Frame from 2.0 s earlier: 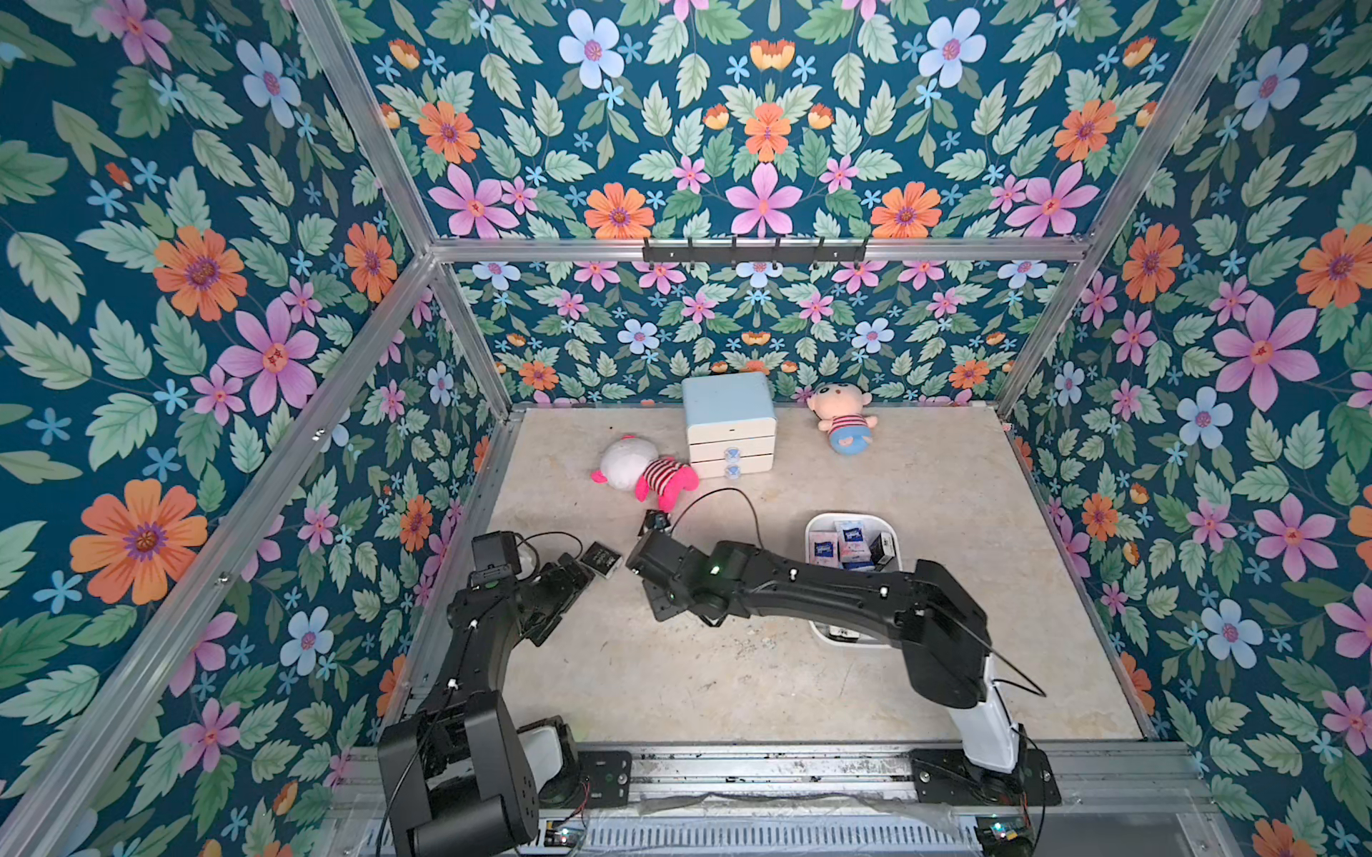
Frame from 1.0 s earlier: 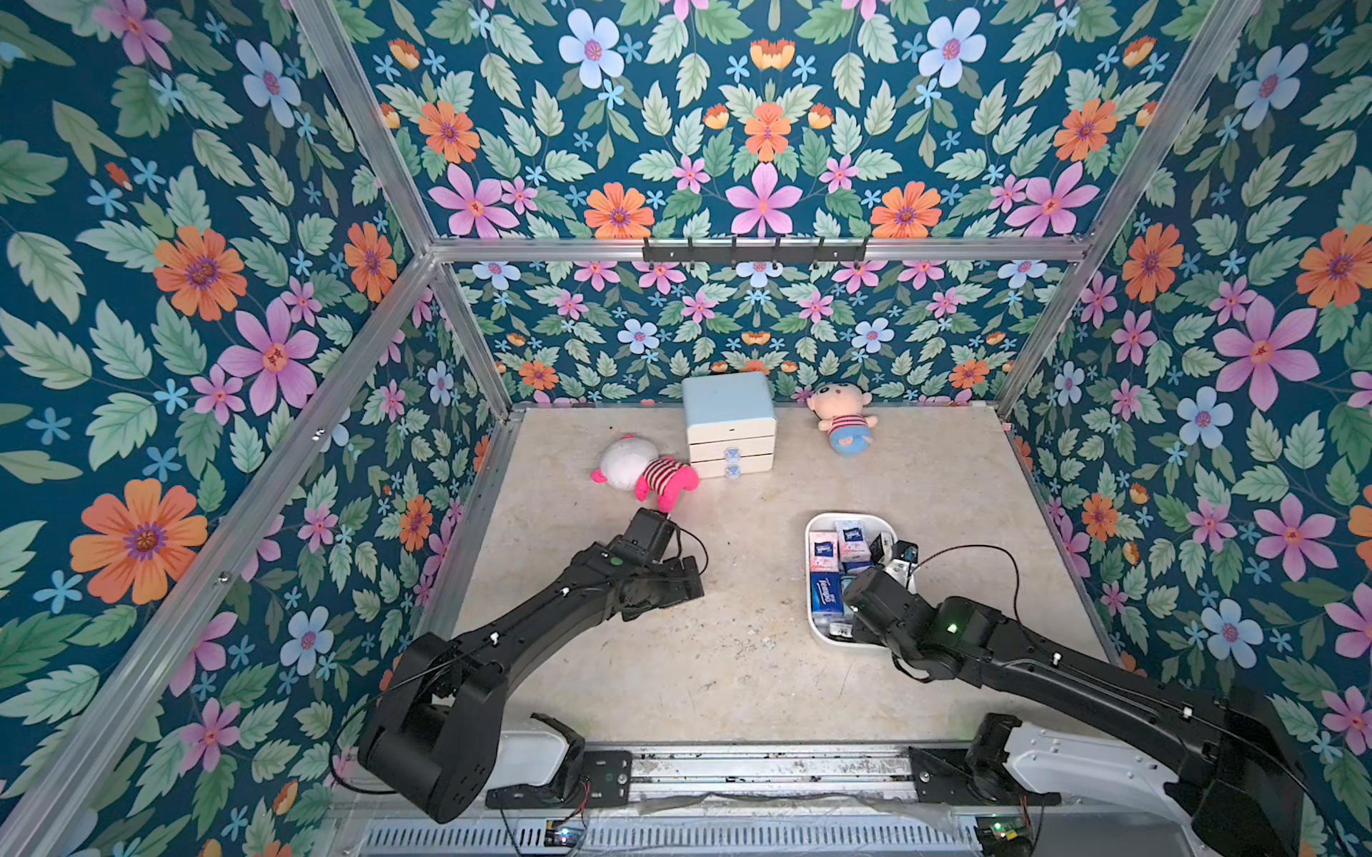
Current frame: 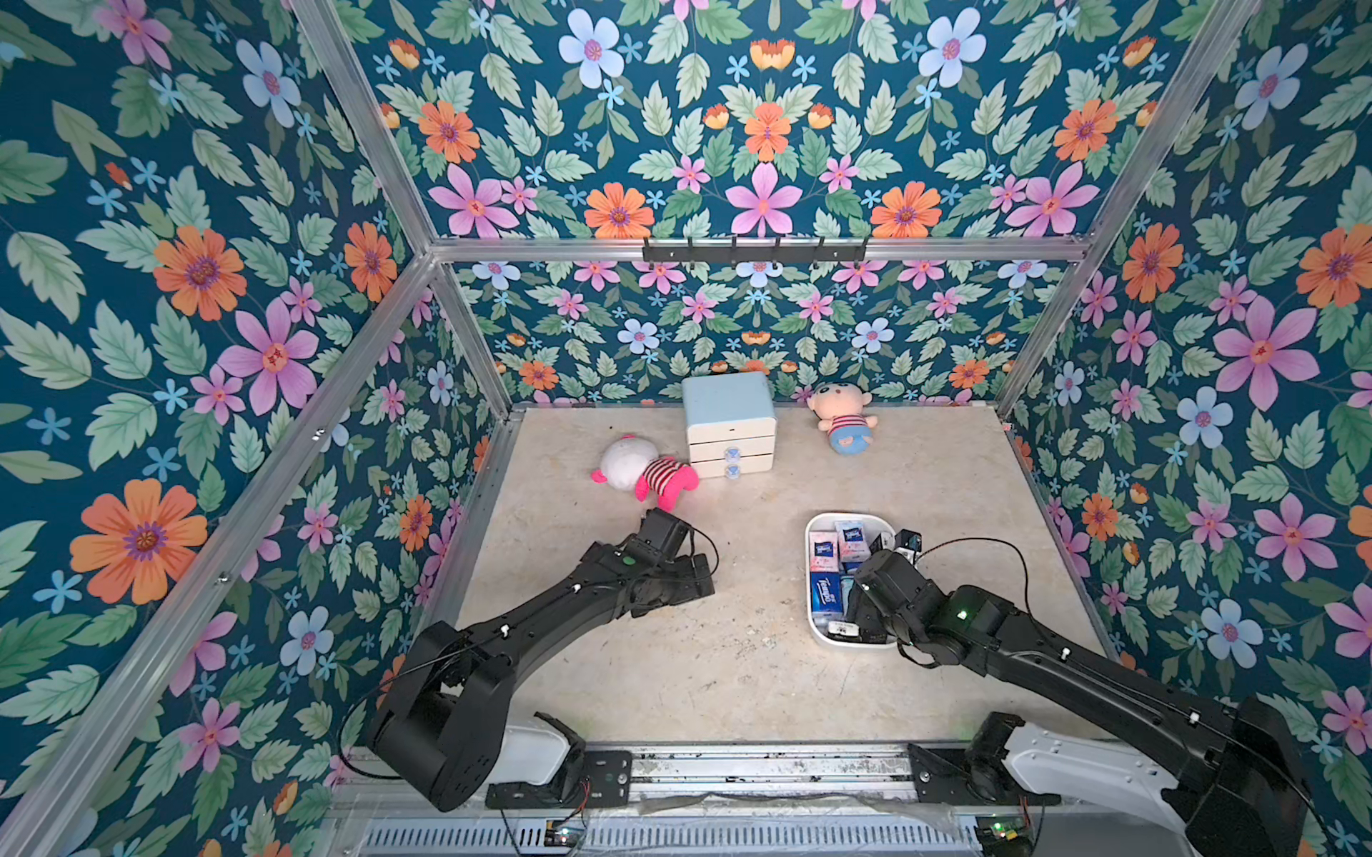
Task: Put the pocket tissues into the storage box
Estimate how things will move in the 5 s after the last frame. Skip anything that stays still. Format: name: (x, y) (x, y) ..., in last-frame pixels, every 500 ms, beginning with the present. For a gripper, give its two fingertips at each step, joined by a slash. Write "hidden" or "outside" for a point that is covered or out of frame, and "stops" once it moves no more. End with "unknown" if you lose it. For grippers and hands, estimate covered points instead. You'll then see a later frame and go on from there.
white storage box: (855, 578) (855, 578) (855, 578) (855, 578) (855, 578) (854, 578) (832, 574) (805, 569) (789, 566) stops
teal tissue pack: (855, 596) hidden (855, 596) (855, 596) (855, 596) (855, 596) (834, 591) (807, 584) (791, 581) stops
left gripper: (712, 591)/(705, 566) (674, 574)/(664, 551) (632, 563)/(615, 543) (606, 572)/(615, 544) (600, 572)/(618, 549) (602, 574)/(617, 556) (657, 566)/(669, 547) (726, 555)/(733, 535) (789, 559)/(795, 538) (823, 575)/(831, 555) (810, 563)/(818, 542)
right gripper: (847, 621)/(857, 598) (834, 606)/(846, 585) (827, 593)/(839, 574) (829, 593)/(842, 574) (859, 597)/(866, 576) (871, 586)/(874, 559) (877, 577)/(878, 551) (882, 570)/(883, 547) stops

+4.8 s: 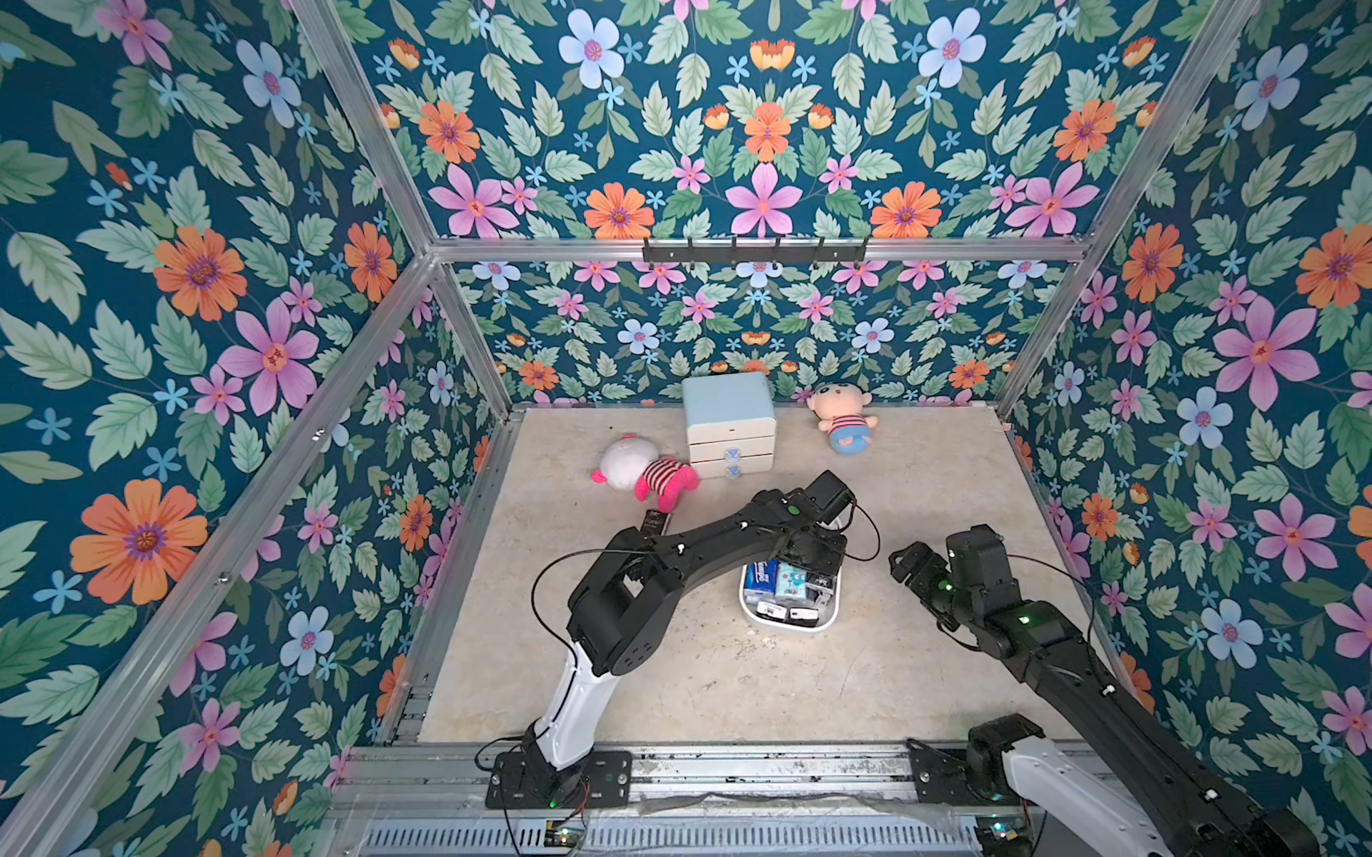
black tissue pack: (654, 525) (654, 525) (654, 525) (654, 525) (653, 527) (649, 538) (654, 553) hidden hidden hidden hidden
left gripper: (825, 576)/(834, 555) (788, 544)/(793, 523) (750, 512)/(752, 491) (677, 531)/(682, 510) (662, 538)/(668, 516) (653, 551)/(659, 529) (699, 574)/(699, 551) (763, 589)/(764, 567) (783, 595)/(789, 574) (787, 594)/(794, 575) (725, 566)/(721, 545)
right gripper: (892, 574)/(892, 553) (881, 566)/(879, 545) (870, 557)/(866, 538) (864, 546)/(860, 527) (865, 549)/(861, 530) (869, 556)/(864, 537) (865, 567)/(858, 547) (865, 574)/(857, 552) (863, 584)/(851, 561) (850, 592)/(836, 569) (793, 597)/(782, 576)

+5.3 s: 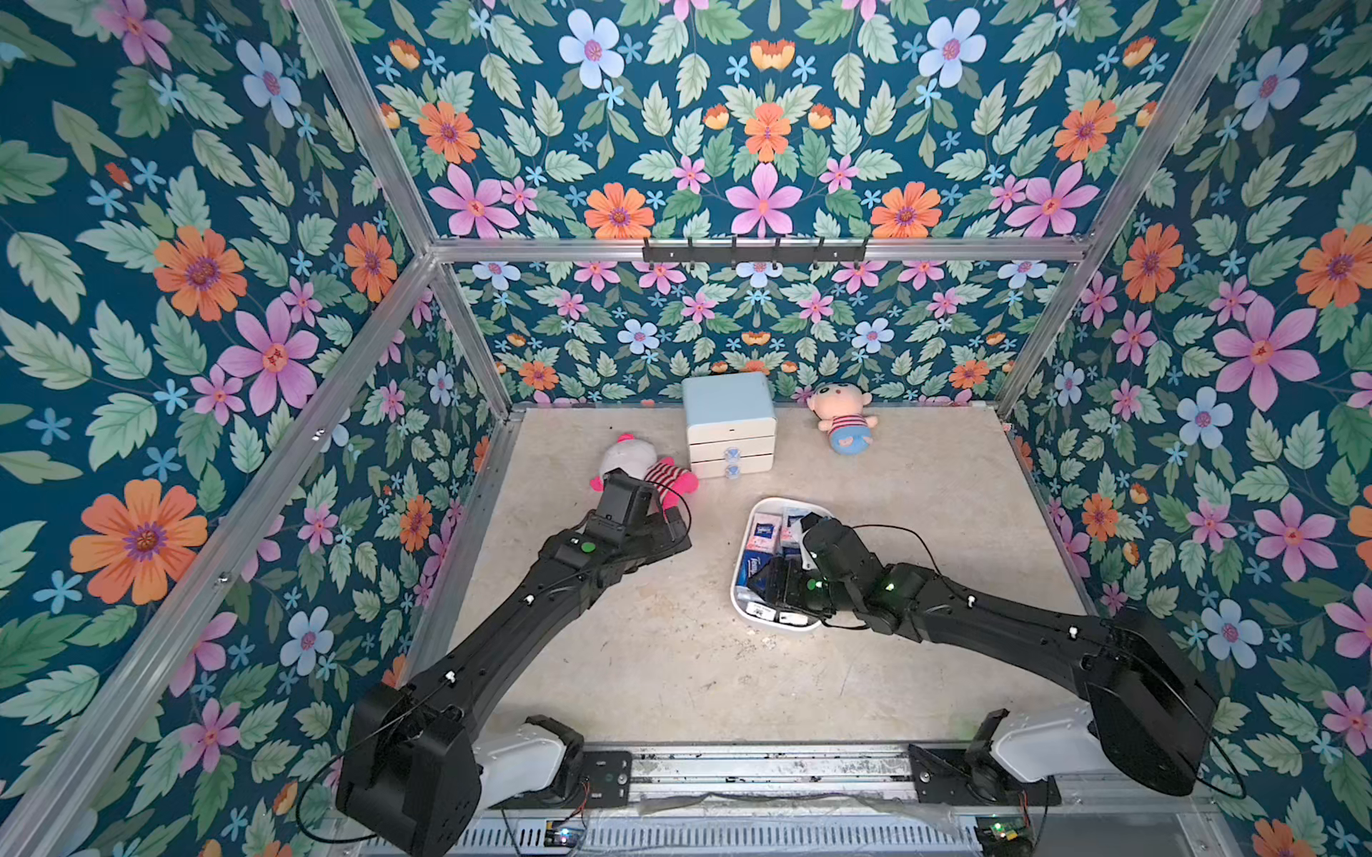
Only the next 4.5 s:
left gripper: (688, 548)/(677, 527) (675, 545)/(664, 523) (663, 545)/(652, 524) (658, 557)/(646, 536) (658, 559)/(647, 537) (658, 555)/(645, 533) (658, 551)/(645, 529) (647, 542)/(635, 523) (606, 560)/(597, 537) (589, 555)/(579, 530)
right gripper: (759, 600)/(750, 581) (766, 575)/(758, 554) (770, 558)/(762, 537) (761, 579)/(756, 558) (763, 607)/(754, 588) (759, 611)/(750, 593) (757, 613)/(748, 596) (765, 593)/(759, 572) (923, 576)/(932, 554) (942, 563)/(957, 535)

